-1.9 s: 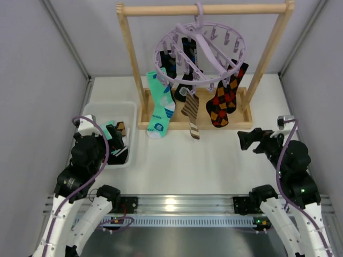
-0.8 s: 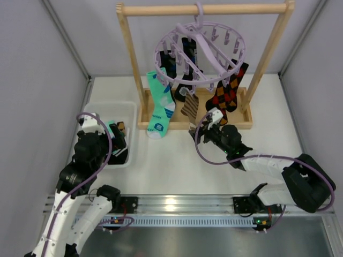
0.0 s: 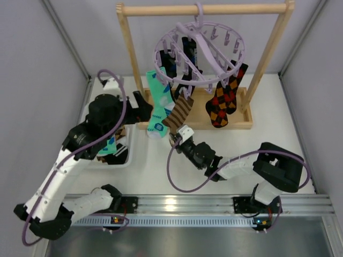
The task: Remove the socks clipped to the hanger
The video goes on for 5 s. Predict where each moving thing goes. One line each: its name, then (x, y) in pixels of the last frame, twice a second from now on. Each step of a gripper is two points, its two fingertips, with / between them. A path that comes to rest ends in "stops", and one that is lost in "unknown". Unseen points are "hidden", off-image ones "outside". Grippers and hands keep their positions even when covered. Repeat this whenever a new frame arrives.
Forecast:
brown striped sock: (178, 117) (169, 116) hidden (159, 118) (151, 136) (158, 147) (131, 136) (116, 133) (113, 132) stops
red argyle sock: (217, 106) (211, 108) (206, 112) (203, 115) (202, 115) (209, 112) (217, 106) (218, 105) (216, 106) stops
red argyle sock: (234, 86) (231, 90) (228, 97) (229, 99) (227, 100) (231, 96) (234, 86) stops
black sock with blue marks: (189, 70) (195, 71) (198, 72) (199, 72) (198, 71) (195, 72) (191, 71) stops
robot's left gripper: (131, 109)/(151, 107) (149, 92)/(174, 96) (155, 87)/(178, 93) (157, 85)/(172, 88) (164, 84)/(169, 85) (147, 92)/(169, 96) (88, 112)/(111, 106) (77, 116)/(101, 108) (95, 118)/(119, 116) (114, 126)/(137, 127) (120, 127)/(142, 130)
robot's right gripper: (170, 132)/(171, 131) (156, 129)/(156, 129) (154, 132)/(155, 131) (150, 136)/(151, 135) (150, 139)/(150, 139) (164, 147)/(164, 146) (138, 137)/(138, 136) (106, 130)/(115, 116) (152, 129)/(165, 116) (211, 123)/(230, 115) (214, 117)/(225, 108)

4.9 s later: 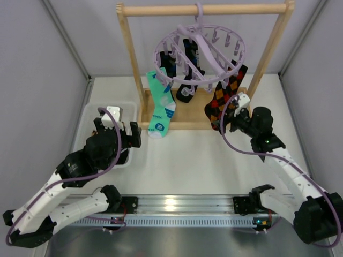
red argyle sock: (215, 107) (214, 109) (211, 110) (209, 109) (207, 109) (196, 116) (186, 120) (183, 119) stops
red argyle sock: (233, 86) (233, 87) (233, 87) (233, 88) (233, 88) (229, 93) (223, 103) (223, 105) (228, 103) (224, 100) (221, 109)
black sock with blue marks: (190, 71) (190, 72) (190, 72) (191, 72) (192, 71) (196, 72) (203, 74) stops
black sock with blue marks: (169, 76) (169, 76) (169, 76) (169, 75) (170, 75) (172, 74) (177, 72) (179, 72) (176, 71) (178, 71) (181, 71)
mint green sock: (161, 103) (161, 103) (161, 103) (161, 103) (160, 102) (159, 99) (159, 93) (160, 93) (159, 94) (160, 93) (161, 91)
robot's left gripper: (118, 126)/(140, 129) (126, 125)/(147, 129) (138, 114)/(158, 119) (138, 112)/(158, 117) (137, 112)/(157, 117) (153, 95)/(176, 99) (179, 89)/(205, 96) (178, 84)/(201, 89) (186, 86)/(202, 90) (184, 92)/(201, 95) (183, 91)/(200, 95)
robot's right gripper: (214, 120)/(228, 110) (214, 111)/(214, 111) (212, 111)/(212, 111) (205, 114)/(209, 111) (202, 111)/(203, 110) (185, 125)/(185, 125) (173, 126)/(174, 125) (172, 127)/(172, 127) (170, 128)/(171, 127) stops

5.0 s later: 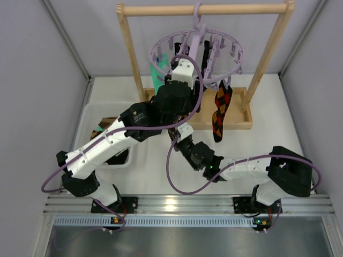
red argyle sock: (182, 119) (184, 119) (188, 129) (184, 143) (155, 140) (114, 138) (107, 137) (103, 135) stops
red argyle sock: (221, 110) (224, 105) (225, 102) (228, 99) (235, 90) (232, 87) (233, 90) (233, 90) (234, 88) (233, 89) (226, 94)
black sock with blue marks: (204, 72) (204, 72) (204, 73) (201, 74) (196, 73) stops
black sock with blue marks: (181, 71) (180, 71) (178, 71) (176, 74) (173, 76) stops
mint green sock: (161, 91) (160, 91) (160, 93) (161, 97) (161, 102) stops
robot's left gripper: (183, 91)/(200, 95) (189, 90)/(200, 92) (193, 88)/(198, 89) (171, 100)/(194, 106) (104, 104)/(128, 102) (99, 108)/(123, 106) (104, 111)/(127, 111) (122, 130)/(144, 134) (122, 132)/(144, 136) (124, 132)/(146, 137) (122, 131)/(145, 134)
robot's right gripper: (169, 128)/(170, 128) (168, 129)/(169, 128) (173, 133)/(173, 132) (179, 140)/(180, 139) (134, 137)/(135, 136) (105, 138)/(110, 128) (149, 137)/(157, 126) (209, 120)/(225, 113) (222, 103)/(236, 99) (227, 97)/(241, 92) (226, 97)/(226, 97)

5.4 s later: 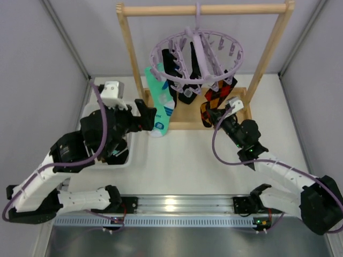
purple round clip hanger: (197, 56) (191, 58) (190, 58) (190, 57) (190, 56) (190, 55) (191, 56) (193, 59) (193, 58) (191, 57) (190, 57)
red argyle sock: (216, 100) (190, 112) (180, 116) hidden hidden hidden (172, 130) (162, 142) (110, 135) (104, 136) (98, 135)
black sock with blue marks: (192, 74) (209, 80) (217, 88) (218, 87) (218, 88) (218, 87) (217, 87) (216, 87) (216, 86) (216, 87) (216, 89)
black sock with blue marks: (172, 75) (187, 74) (201, 77) (201, 76) (202, 76) (203, 76) (202, 75) (197, 77) (198, 76) (199, 77) (200, 79)
mint green sock: (160, 100) (166, 89) (173, 79) (173, 76) (175, 74) (178, 73) (178, 72) (176, 74) (176, 74) (178, 74) (179, 76)
robot's left gripper: (132, 108)/(156, 109) (166, 83)/(192, 87) (175, 84)/(200, 89) (167, 85)/(191, 88) (170, 85)/(189, 88) (172, 84)/(179, 85) (170, 86)/(184, 87) (133, 94)/(158, 96) (89, 101)/(115, 95) (87, 112)/(112, 108) (95, 126)/(119, 124)
robot's right gripper: (208, 108)/(209, 108) (177, 120)/(178, 119) (170, 123)/(170, 123) (168, 122)/(168, 122) (164, 124)/(164, 124) (162, 126)/(163, 125) (173, 134)/(173, 134) (163, 137)/(163, 137) (105, 124)/(106, 123) (133, 140)/(141, 129) (200, 121)/(214, 114)

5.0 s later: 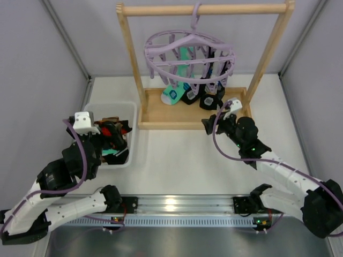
purple round clip hanger: (190, 57) (191, 58) (192, 58) (192, 58) (184, 55) (184, 52) (189, 50) (191, 50) (190, 49) stops
black sock with blue marks: (216, 89) (216, 89) (219, 92) (215, 101) (191, 114) (170, 117) (154, 118) (149, 122) (147, 124) (145, 125) (143, 133)
black sock with blue marks: (200, 79) (201, 79) (201, 79) (202, 82) (205, 88) (208, 95) (203, 103) (195, 106) (194, 106) stops
mint green sock: (180, 77) (180, 76) (180, 75) (182, 76) (186, 80) (199, 86) (212, 93) (215, 98) stops
robot's left gripper: (96, 126)/(119, 124) (99, 128)/(122, 126) (101, 127)/(124, 126) (106, 127)/(129, 127) (137, 118)/(159, 123) (152, 96)/(175, 103) (159, 89)/(184, 97) (144, 86)/(170, 89) (148, 82)/(166, 85) (146, 79)/(159, 80) (150, 77)/(155, 78)
robot's right gripper: (203, 119)/(217, 113) (214, 105)/(227, 102) (217, 101)/(217, 101) (215, 113)/(215, 113) (191, 125)/(191, 125) (153, 125)/(154, 125) (135, 124)/(135, 124) (132, 125)/(133, 125) (130, 127)/(131, 127) (131, 129)/(132, 129) (132, 132)/(132, 131)

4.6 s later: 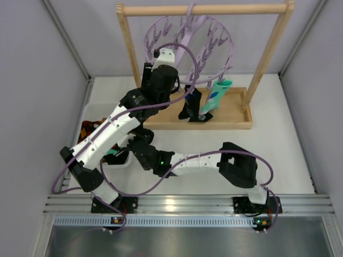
black sock with blue marks: (145, 125) (143, 136) (152, 155) (129, 151) (107, 147) (110, 147) stops
black sock with blue marks: (193, 106) (191, 106) (194, 106) (194, 106) (194, 106) (194, 106) (194, 106) (193, 106) (192, 106) (176, 111) (160, 135)
mint green sock: (214, 98) (213, 98) (216, 97) (216, 97) (216, 97) (216, 97) (216, 97) (216, 97) (216, 97) (214, 97) (209, 104)
robot's left gripper: (147, 78)/(158, 80) (150, 77)/(156, 78) (140, 80)/(162, 83) (101, 88)/(127, 84) (88, 93)/(114, 86) (90, 95)/(116, 88) (107, 100)/(132, 100) (122, 121)/(143, 125) (125, 125)/(146, 129) (125, 101)/(146, 103) (150, 84)/(174, 88)
robot's right gripper: (132, 130)/(132, 129) (133, 134)/(133, 134) (152, 146)/(152, 145) (133, 127)/(133, 126) (107, 138)/(110, 133) (122, 126)/(131, 111) (174, 138)/(186, 126) (197, 123)/(209, 115) (188, 113)/(193, 109) (173, 119)/(173, 119) (159, 123)/(160, 123)

